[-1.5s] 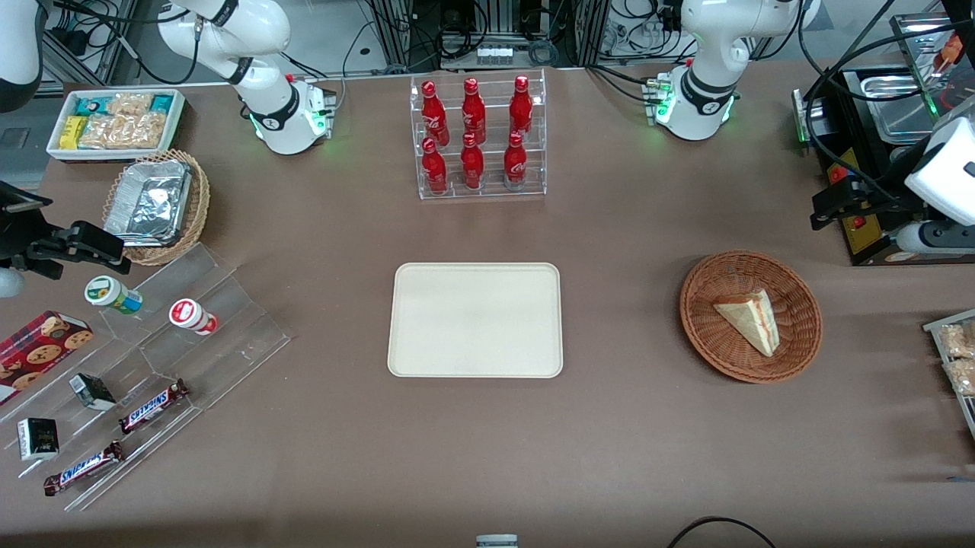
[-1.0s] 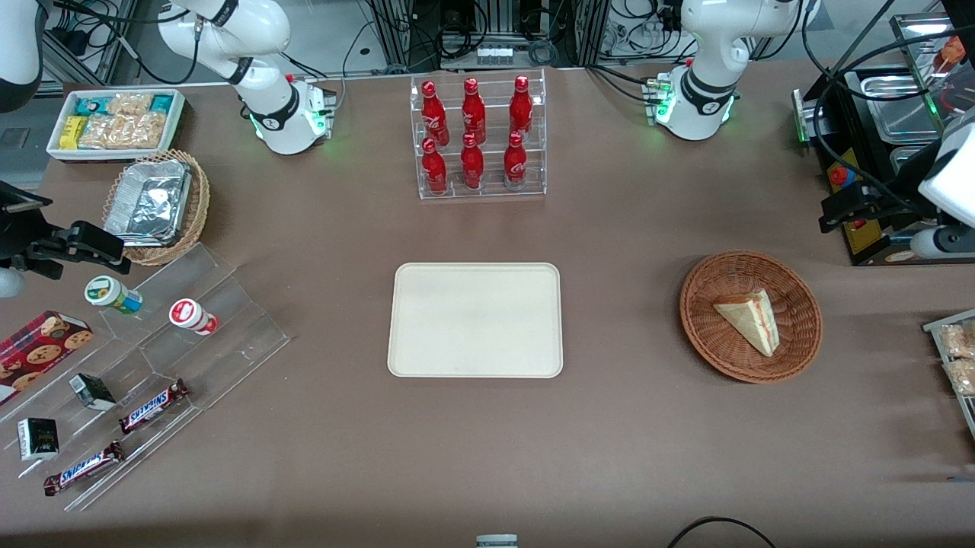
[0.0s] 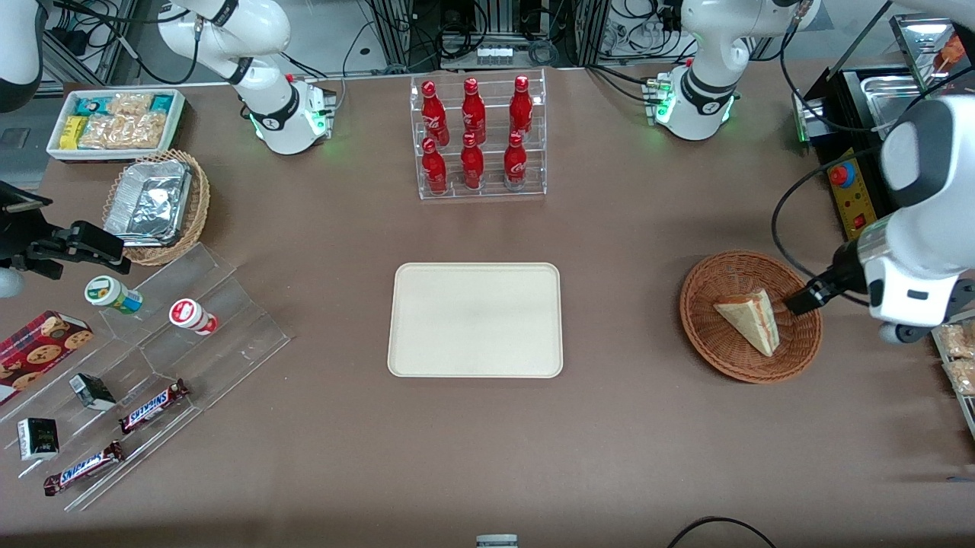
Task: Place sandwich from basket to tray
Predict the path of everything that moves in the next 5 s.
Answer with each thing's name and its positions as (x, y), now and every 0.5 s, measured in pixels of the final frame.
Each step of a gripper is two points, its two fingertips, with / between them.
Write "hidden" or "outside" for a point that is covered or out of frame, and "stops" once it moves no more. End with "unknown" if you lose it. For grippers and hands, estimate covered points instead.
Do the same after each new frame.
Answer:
triangular sandwich: (753, 320) (753, 320) (753, 320) (753, 320) (753, 320) (753, 320) (751, 323) (744, 323) (737, 324) (724, 324) (684, 320)
gripper: (788, 304)/(829, 273) (777, 329)/(804, 295) (766, 340)/(788, 306) (755, 334)/(777, 301) (746, 329)/(768, 297) (743, 325)/(764, 297) (745, 316)/(752, 306) (756, 312)/(761, 306) (756, 309)/(762, 303) (719, 309)/(726, 303) (678, 303)/(686, 298)

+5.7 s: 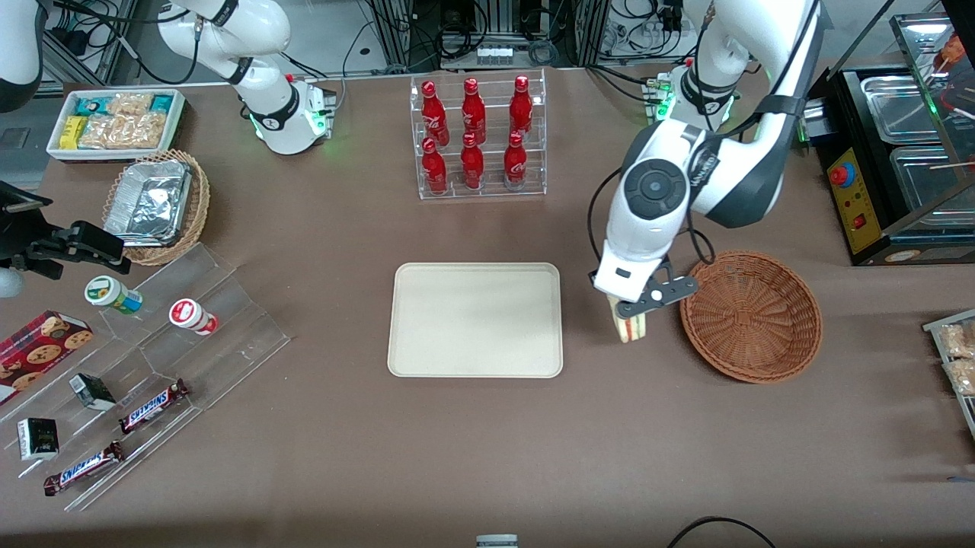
triangular sandwich: (628, 315) (592, 321) (554, 326) (532, 328) (525, 329) stops
gripper: (619, 286)/(628, 283) (586, 293)/(595, 291) (548, 302)/(557, 300) (529, 307)/(537, 306) (521, 311)/(530, 310) (515, 316)/(533, 314) (500, 314)/(540, 308) (516, 302)/(559, 292) (566, 282)/(613, 265) (626, 251)/(677, 227) (718, 214)/(775, 191)

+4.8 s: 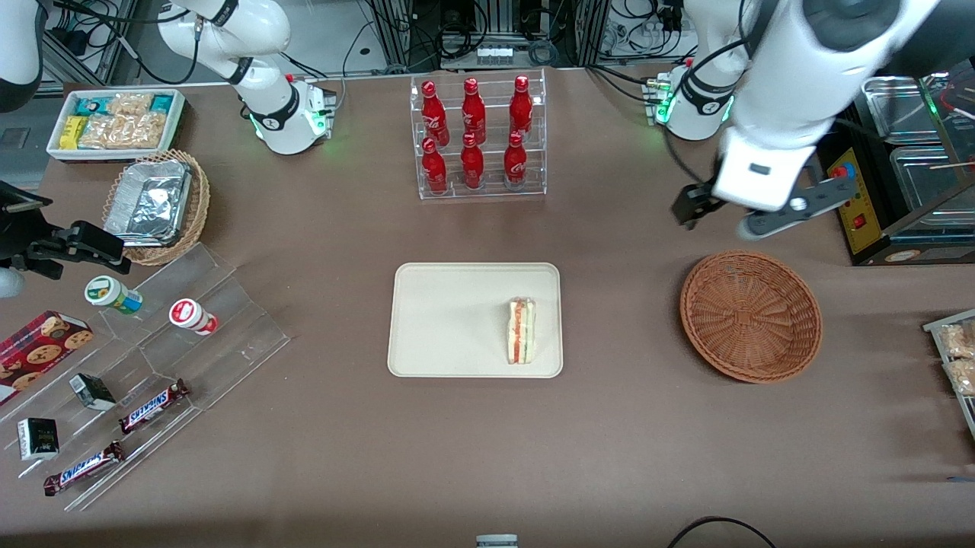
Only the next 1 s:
gripper: (686, 225)/(741, 201) (790, 185)/(850, 166) (870, 157)/(933, 143)

